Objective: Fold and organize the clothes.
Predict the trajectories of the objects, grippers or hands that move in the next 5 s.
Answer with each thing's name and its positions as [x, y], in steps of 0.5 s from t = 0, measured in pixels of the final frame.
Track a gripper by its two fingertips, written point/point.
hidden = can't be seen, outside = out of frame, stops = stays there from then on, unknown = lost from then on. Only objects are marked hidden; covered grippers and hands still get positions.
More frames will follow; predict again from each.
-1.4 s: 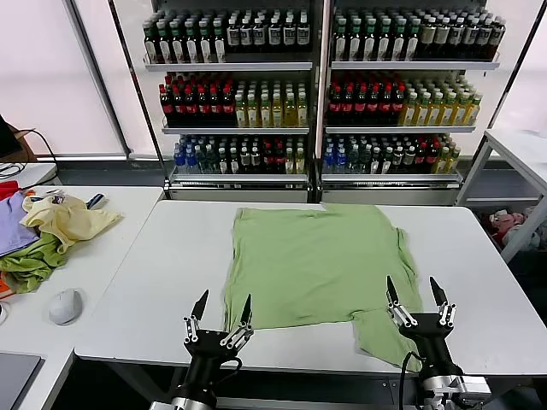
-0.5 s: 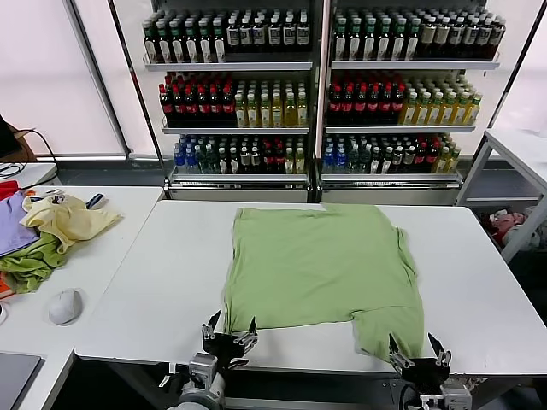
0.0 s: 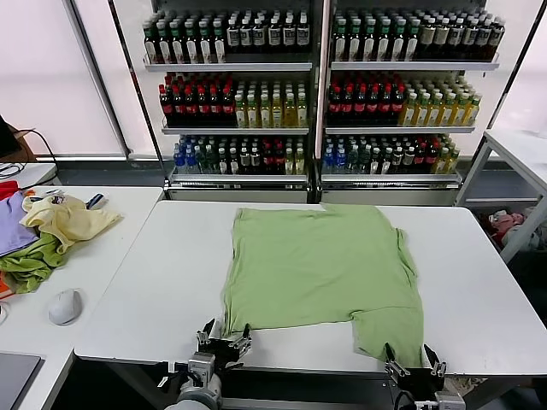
light green shirt: [326, 273] [323, 270] [321, 267] [319, 262] [317, 254] [316, 249] [316, 249] [316, 249] [316, 249] [317, 251] [318, 257]
robot's left gripper: [213, 323]/[246, 328] [227, 323]/[239, 324] [226, 309]/[229, 309] [231, 289]/[233, 289] [234, 275]/[236, 276] [235, 265]/[237, 266] [228, 263]/[238, 265] [219, 271]/[247, 277] [222, 271]/[243, 275] [229, 277]/[233, 278] [227, 281]/[229, 282]
robot's right gripper: [415, 358]/[386, 357] [404, 358]/[392, 358] [406, 327]/[403, 326] [409, 282]/[406, 282] [403, 256]/[400, 256] [393, 247]/[390, 247] [402, 246]/[385, 248] [428, 258]/[394, 259] [417, 277]/[391, 277] [404, 283]/[396, 283] [403, 289]/[400, 289]

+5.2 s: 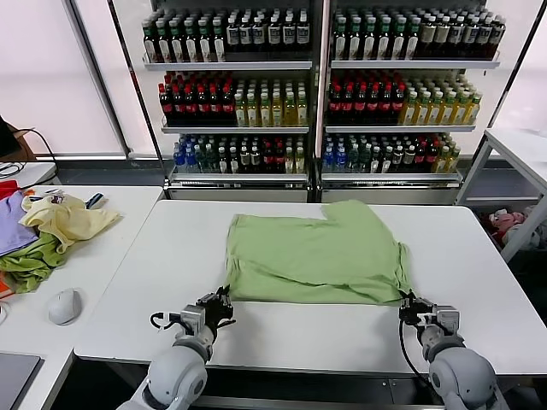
light green shirt: [319, 259] [318, 272] [317, 286] [316, 291] [316, 291] [315, 291] [314, 291] [312, 290] [311, 290] [313, 290] [316, 301]
robot's left gripper: [226, 288]/[228, 288] [219, 317]/[221, 318] [206, 322]/[220, 324] [200, 285]/[232, 288] [208, 245]/[238, 247] [210, 241]/[238, 243] [215, 247]/[237, 249] [227, 253]/[233, 254] [226, 250]/[228, 250] [227, 252]/[228, 252] [231, 274]/[233, 275]
robot's right gripper: [405, 297]/[401, 297] [416, 316]/[409, 317] [429, 287]/[399, 291] [413, 243]/[380, 245] [384, 217]/[356, 219] [376, 215]/[349, 217] [364, 229]/[348, 229] [356, 235]/[353, 235] [362, 225]/[360, 225] [381, 230]/[379, 230] [396, 261]/[394, 261]

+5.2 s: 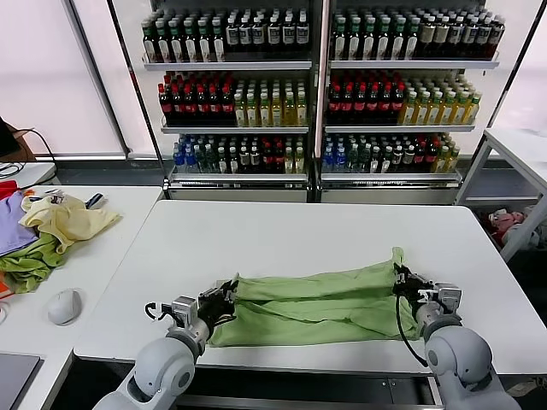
light green shirt: [316, 306] [316, 307] [313, 307] [288, 304] [228, 294] [244, 293] [262, 292] stops
robot's left gripper: [232, 282]/[237, 283] [214, 288]/[238, 293] [208, 301]/[236, 304] [205, 301]/[213, 302] [143, 267]/[146, 266] [188, 247]/[191, 246] [255, 248]/[257, 247] [277, 258]/[291, 255] [234, 265]/[264, 264] [209, 279]/[240, 280] [214, 288]/[231, 288]
robot's right gripper: [400, 268]/[392, 268] [414, 277]/[385, 277] [419, 279]/[384, 279] [419, 275]/[383, 275] [416, 267]/[380, 267] [415, 267]/[380, 267] [414, 266]/[379, 267] [414, 264]/[379, 264] stops

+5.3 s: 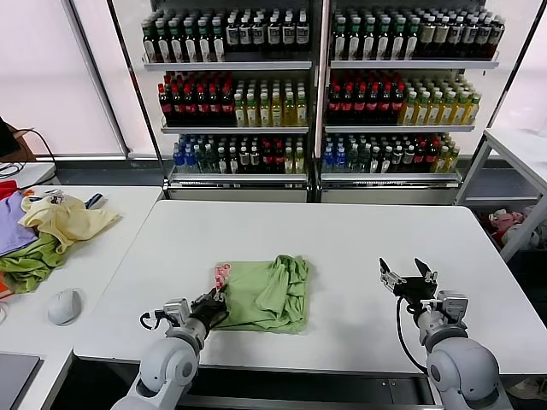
light green shirt: [261, 295] [222, 283] [167, 264] [181, 264] [224, 272] [242, 275] [242, 275] [243, 275] [250, 272] [293, 257] [311, 253]
robot's left gripper: [220, 289]/[227, 288] [197, 267]/[199, 266] [133, 224]/[135, 224] [199, 250]/[202, 250] [263, 256]/[267, 256] [266, 248]/[289, 251] [196, 258]/[231, 257] [165, 273]/[202, 269] [159, 278]/[196, 274] [160, 281]/[198, 278] [169, 283]/[206, 280]
robot's right gripper: [415, 261]/[380, 261] [415, 259]/[381, 259] [409, 258]/[375, 258] [409, 260]/[375, 259] [407, 260]/[373, 259] [390, 258]/[357, 258] [324, 265]/[293, 267] [292, 270]/[270, 272] [292, 268]/[287, 268] [331, 245]/[328, 246] [364, 228]/[350, 231]

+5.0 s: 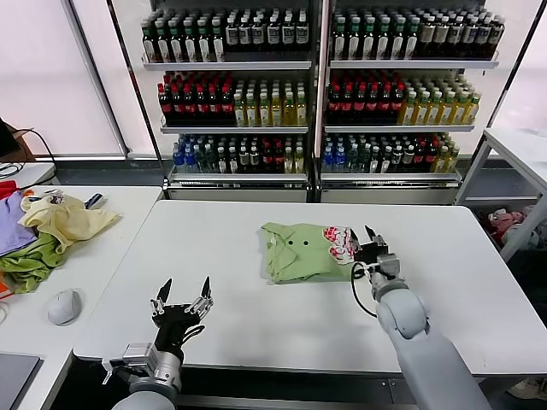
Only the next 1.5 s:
robot's left gripper: [169, 283]/[206, 280] [178, 283]/[216, 282] [181, 284]/[220, 284] [181, 284]/[221, 284]
robot's right gripper: [364, 228]/[350, 231] [402, 244]/[367, 249] [412, 259]/[374, 264] [411, 263]/[372, 268]

